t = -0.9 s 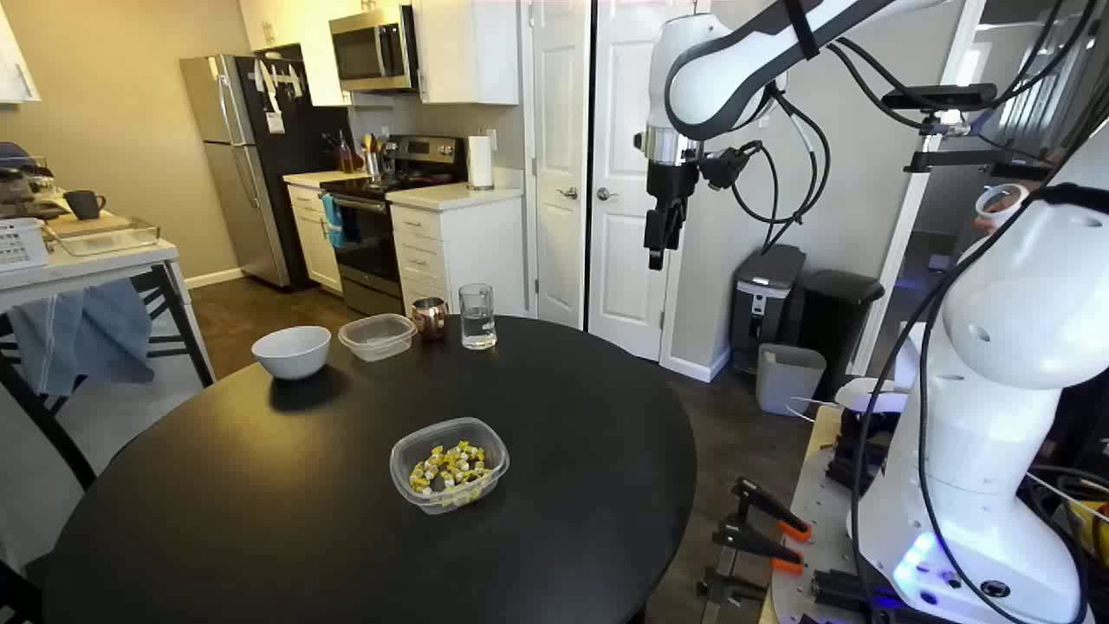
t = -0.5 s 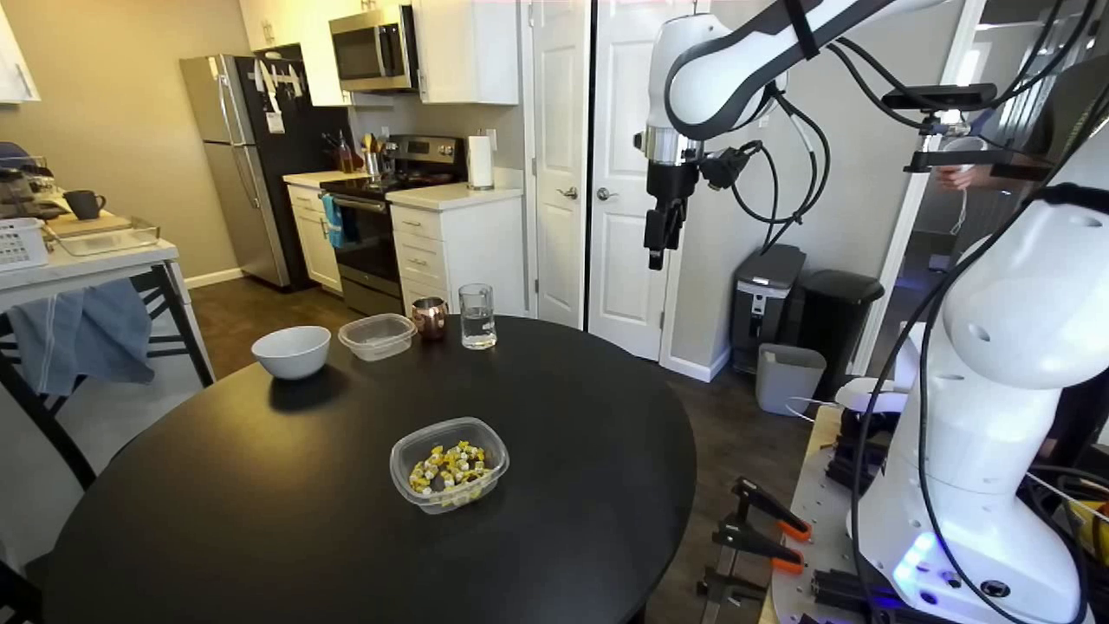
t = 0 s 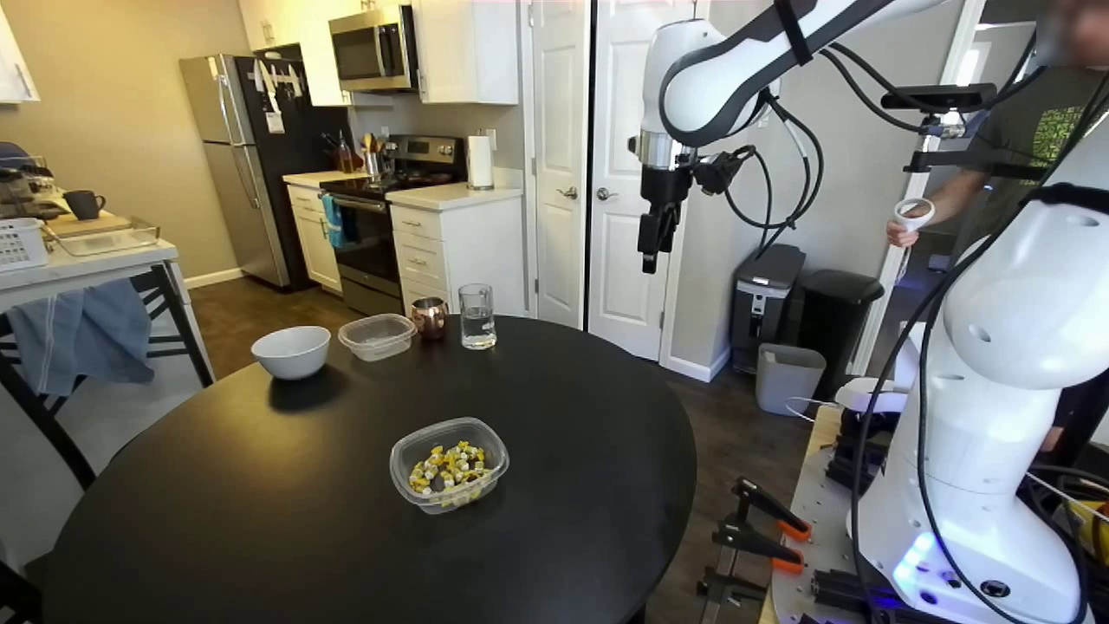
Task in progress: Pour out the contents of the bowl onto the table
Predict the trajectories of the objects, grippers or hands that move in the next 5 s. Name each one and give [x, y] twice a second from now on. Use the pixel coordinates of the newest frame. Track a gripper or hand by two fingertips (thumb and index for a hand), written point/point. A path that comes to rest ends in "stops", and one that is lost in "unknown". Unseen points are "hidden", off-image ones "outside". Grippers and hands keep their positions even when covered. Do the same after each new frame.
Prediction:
clear plastic container: [449, 465] [449, 465] [449, 465] [449, 465] [449, 465] [449, 465] [449, 465] [449, 465] [447, 466] [444, 463] [459, 414]
small yellow and white pieces: [450, 470] [450, 470] [450, 470] [450, 470] [450, 470] [450, 470] [450, 470] [450, 470] [449, 470] [447, 468] [459, 425]
human hand: [901, 222]/[889, 234] [894, 251]/[880, 260] [889, 271]/[874, 280] [906, 265]/[892, 273] [910, 263]/[896, 271] [910, 262]/[896, 272] [908, 263]/[895, 273] [906, 265]/[896, 274] [909, 265]/[899, 274] outside outside
gripper: [664, 253]/[648, 272] [604, 292]/[577, 311] [589, 336]/[553, 352] [543, 355]/[503, 367] [522, 358]/[481, 369] [529, 375]/[487, 385] [512, 423]/[470, 437] [512, 434]/[473, 450] [495, 440]/[476, 449] [484, 438]/[480, 440] [484, 378]/[482, 380]

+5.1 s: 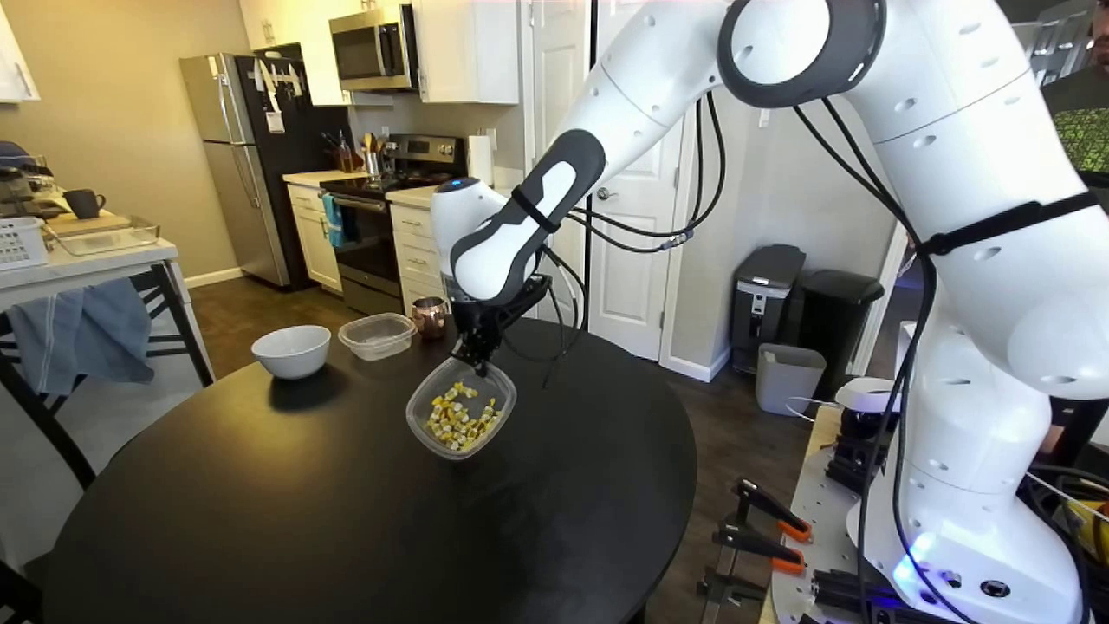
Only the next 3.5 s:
clear plastic container: [461, 407] [458, 406] [459, 393] [444, 362] [443, 353] [433, 342] [399, 317] [377, 301]
small yellow and white pieces: [461, 419] [461, 419] [462, 408] [450, 374] [450, 368] [449, 382] [449, 402] [444, 404]
human hand: outside [899, 251]/[889, 263] outside outside [905, 289]/[896, 298] outside outside outside
gripper: [484, 373]/[482, 374] [467, 366]/[466, 368] [456, 355]/[456, 357] [428, 326]/[429, 328] [412, 316]/[413, 318] [410, 327]/[412, 328] [376, 313]/[378, 313] [349, 300]/[352, 300]

